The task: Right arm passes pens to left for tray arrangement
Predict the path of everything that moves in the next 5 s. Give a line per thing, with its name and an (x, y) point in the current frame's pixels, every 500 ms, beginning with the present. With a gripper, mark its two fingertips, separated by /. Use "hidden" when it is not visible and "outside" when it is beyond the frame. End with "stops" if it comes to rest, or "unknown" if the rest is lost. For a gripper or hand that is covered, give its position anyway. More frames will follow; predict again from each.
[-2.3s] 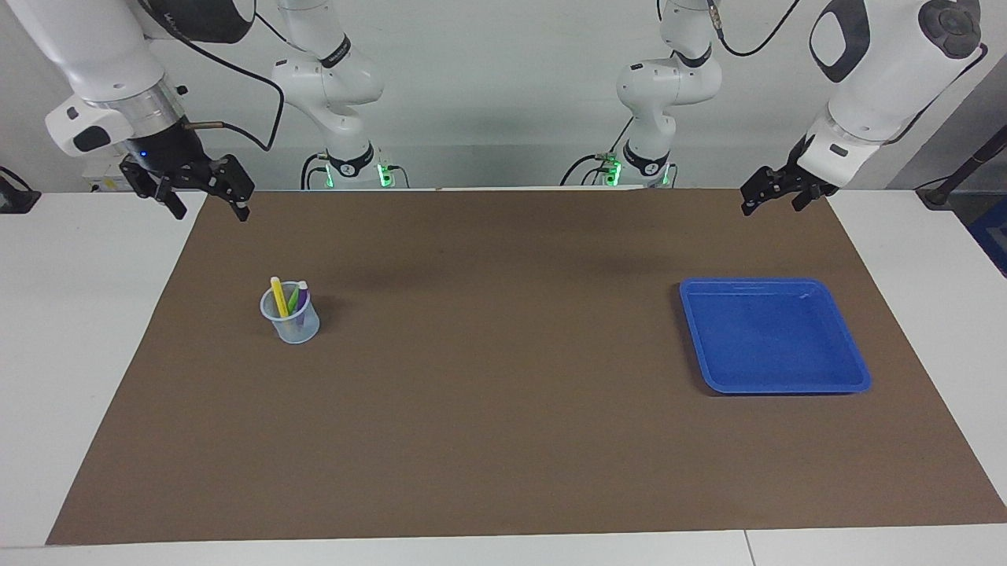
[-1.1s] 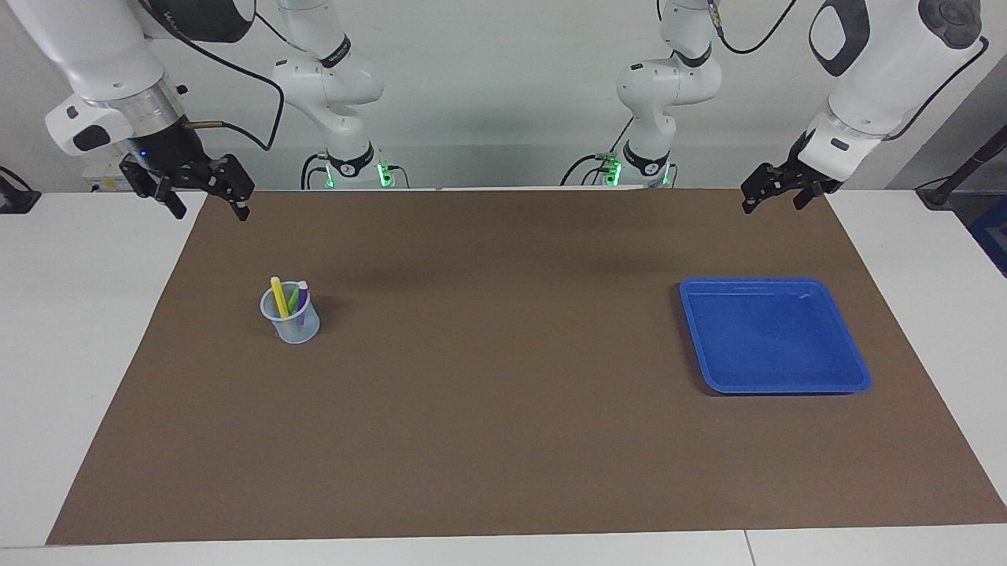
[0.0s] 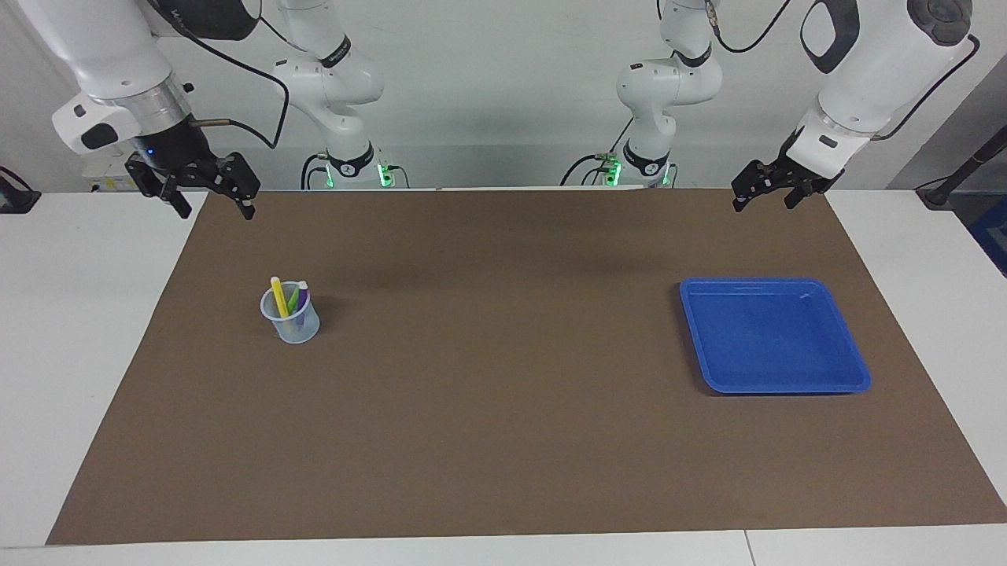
robot's left gripper: (740, 207)/(788, 204) (743, 201)/(791, 198) (745, 205)/(787, 192) (745, 208)/(783, 191) (720, 207)/(751, 187) (692, 206)/(716, 183) (694, 217)/(712, 192) (694, 220)/(710, 195) (694, 226)/(707, 199) (691, 234)/(695, 203) (682, 237)/(684, 205)
robot's right gripper: (189, 213)/(248, 215) (206, 210)/(265, 210) (220, 222)/(276, 222) (235, 239)/(288, 239) (243, 256)/(294, 255) (244, 266)/(294, 263) (238, 269)/(287, 267) (242, 275)/(290, 273) (250, 282)/(293, 280) (255, 285)/(294, 283) (262, 287)/(291, 285)

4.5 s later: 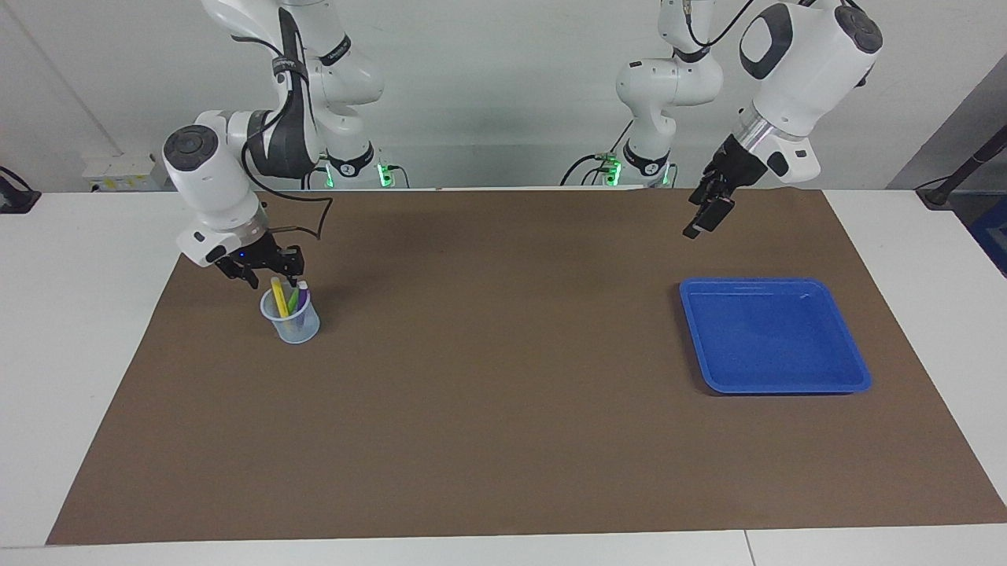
yellow pen: (283, 308) (283, 308) (283, 308) (281, 308) (277, 305) (272, 297) (265, 279) (268, 261) (298, 247) (339, 234) (378, 222)
robot's left gripper: (690, 234)/(694, 203) (680, 236)/(682, 204) (671, 236)/(673, 204) (672, 236)/(673, 204) (671, 236)/(673, 204) (668, 235)/(670, 203) (661, 234)/(663, 203) (658, 235)/(660, 204) (655, 239)/(651, 207) (650, 241)/(642, 209) (590, 224)/(589, 192)
robot's right gripper: (256, 285)/(293, 284) (262, 287)/(291, 286) (266, 289)/(285, 288) (268, 289)/(278, 288) (269, 288)/(278, 287) (262, 278)/(271, 277) (252, 257)/(262, 256) (255, 237)/(265, 236) (281, 221)/(290, 219) (317, 210)/(325, 207) (353, 202)/(361, 197)

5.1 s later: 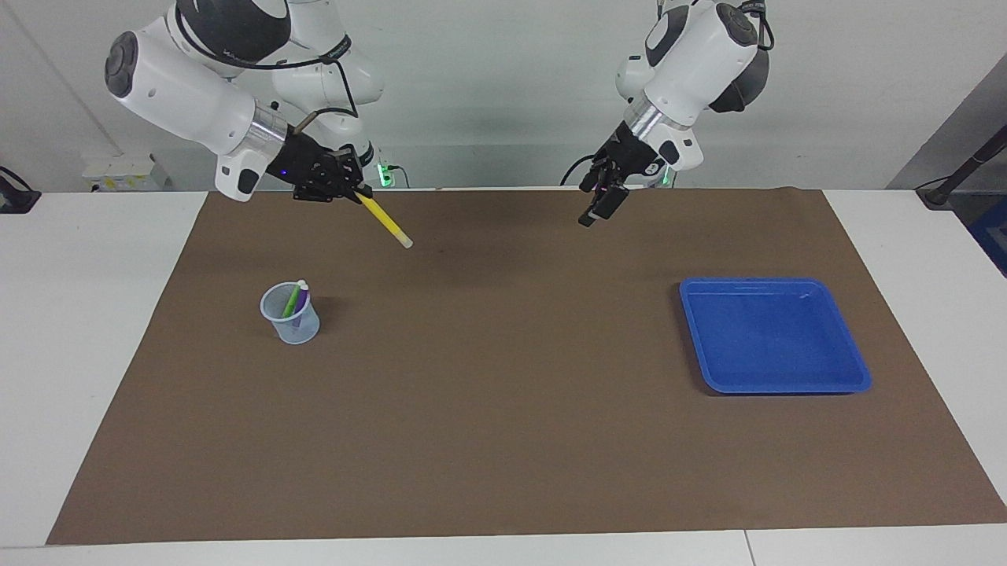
yellow pen: (385, 220) (423, 207) (463, 197) (470, 194) (481, 189) stops
robot's left gripper: (585, 223)/(584, 191) (533, 224)/(529, 196) (496, 210)/(491, 183) (477, 195)/(472, 169) (472, 205)/(465, 180) (469, 198)/(466, 172) (470, 202)/(469, 177) (477, 204)/(475, 181) (476, 202)/(475, 188) (485, 201)/(484, 191) (483, 200)/(483, 193)
robot's right gripper: (361, 199)/(369, 195) (398, 188)/(405, 182) (438, 180)/(444, 173) (444, 177)/(450, 170) (456, 173)/(462, 165) stops

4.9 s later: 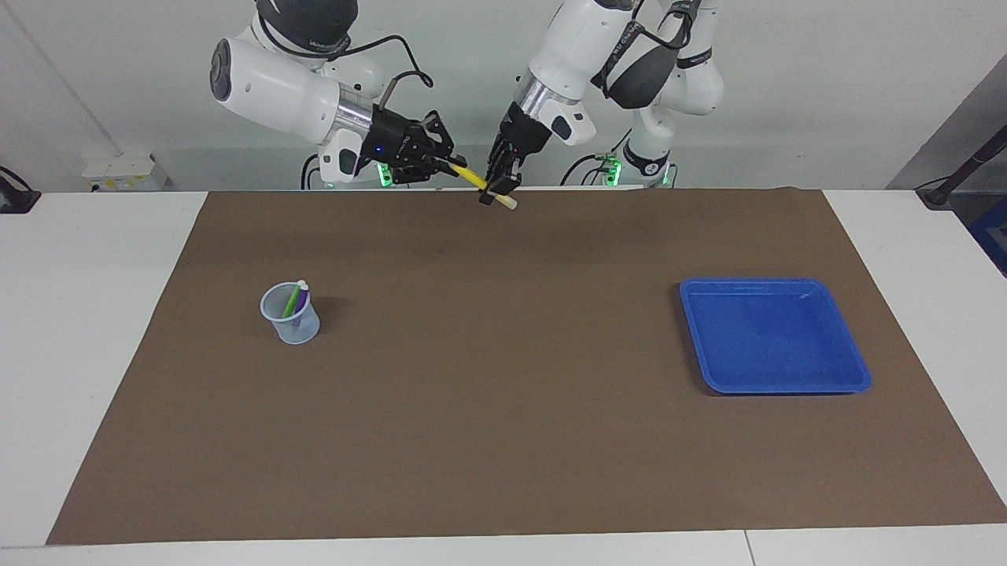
yellow pen: (485, 186) (483, 186) (492, 187) (510, 192) (591, 216) (686, 226) (751, 240) (778, 279) (754, 311) (739, 329) (733, 330)
robot's left gripper: (484, 202)/(483, 193) (483, 200)/(482, 194) (483, 200)/(483, 194) (508, 207)/(507, 201) (593, 232)/(593, 225) (702, 245)/(704, 239) (745, 248)/(751, 244) (774, 292)/(781, 290) (747, 325)/(755, 324) (732, 341)/(740, 341) (727, 343)/(735, 342)
robot's right gripper: (458, 172)/(464, 164) (457, 174)/(463, 167) (448, 183)/(469, 157) (435, 190)/(466, 154) (404, 208)/(441, 178) (371, 222)/(413, 198) (335, 236)/(381, 217) (315, 250)/(362, 236) (294, 263)/(342, 252) (285, 269)/(330, 260) (283, 286)/(326, 278)

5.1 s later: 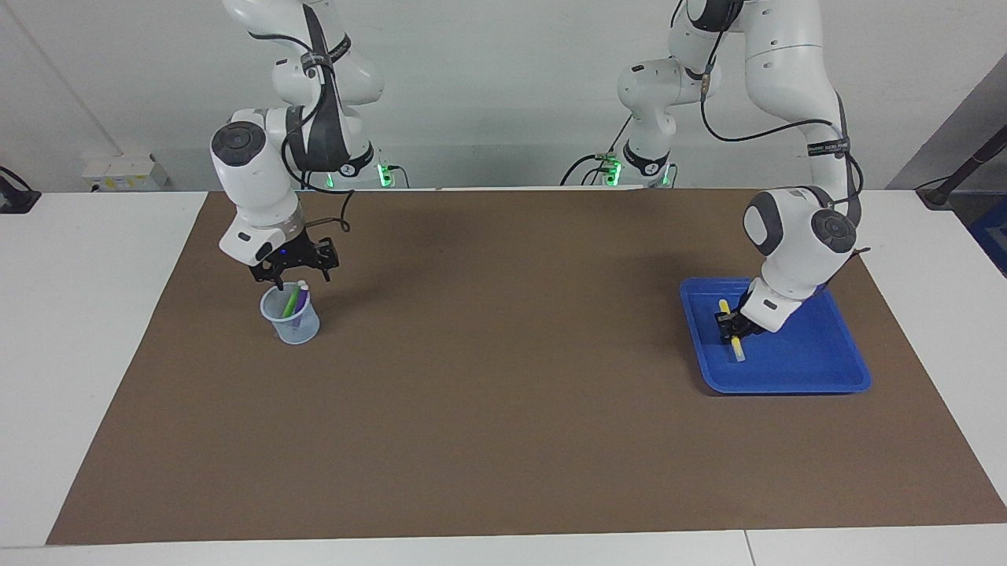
green pen: (291, 308) (291, 308) (294, 308) (296, 308) (298, 308) (299, 306) (297, 298) (291, 287) (288, 265) (294, 247) (324, 239)
robot's left gripper: (726, 342)/(734, 342) (718, 338)/(739, 337) (732, 322)/(753, 318) (726, 316)/(744, 303) (696, 292)/(711, 273) (672, 268)/(688, 242) (656, 236)/(675, 206) (648, 234)/(663, 201) stops
robot's right gripper: (283, 287)/(326, 279) (294, 288)/(319, 283) (295, 288)/(315, 284) (295, 287)/(306, 285) (295, 287)/(305, 285) (294, 284)/(305, 282) (290, 276)/(300, 274) (282, 261)/(292, 259) (273, 240)/(283, 238) (278, 218)/(289, 215) (307, 211)/(317, 208)

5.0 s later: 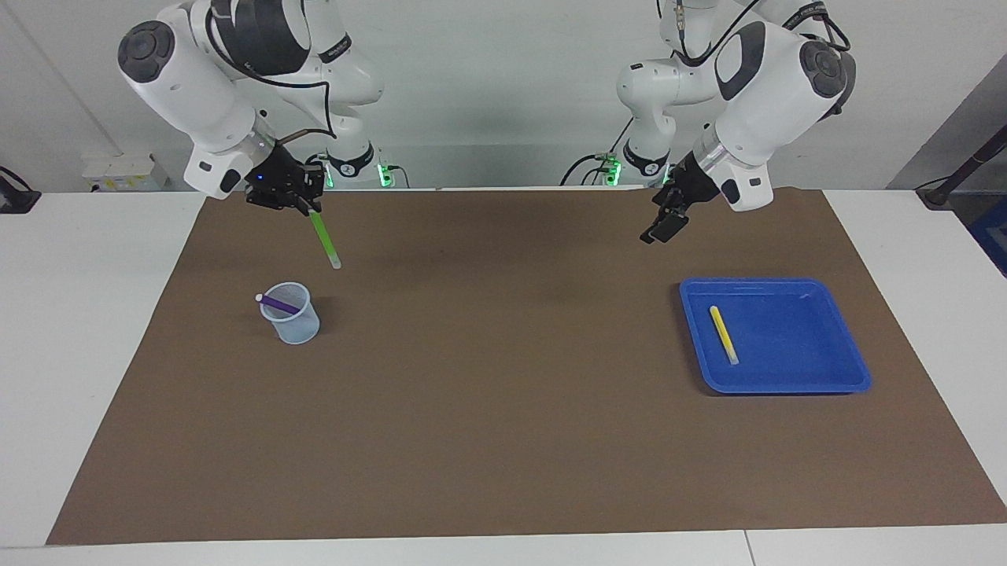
green pen: (326, 239) (364, 229) (393, 219) (420, 205) (445, 190) (461, 178) (466, 173) stops
robot's left gripper: (647, 239)/(657, 204) (626, 239)/(635, 204) (592, 237)/(597, 202) (538, 230)/(539, 196) (517, 223)/(511, 190) (484, 199)/(478, 168) (466, 187)/(462, 156) (459, 182)/(456, 155) (456, 179)/(455, 164) stops
robot's right gripper: (309, 211)/(318, 208) (343, 203)/(351, 199) (371, 193)/(378, 187) (392, 182)/(399, 175) (419, 168)/(425, 160) (434, 157)/(439, 148) (435, 155)/(439, 146) (434, 154)/(439, 145) (435, 153)/(440, 144) (435, 153)/(440, 144) (420, 175)/(437, 144)

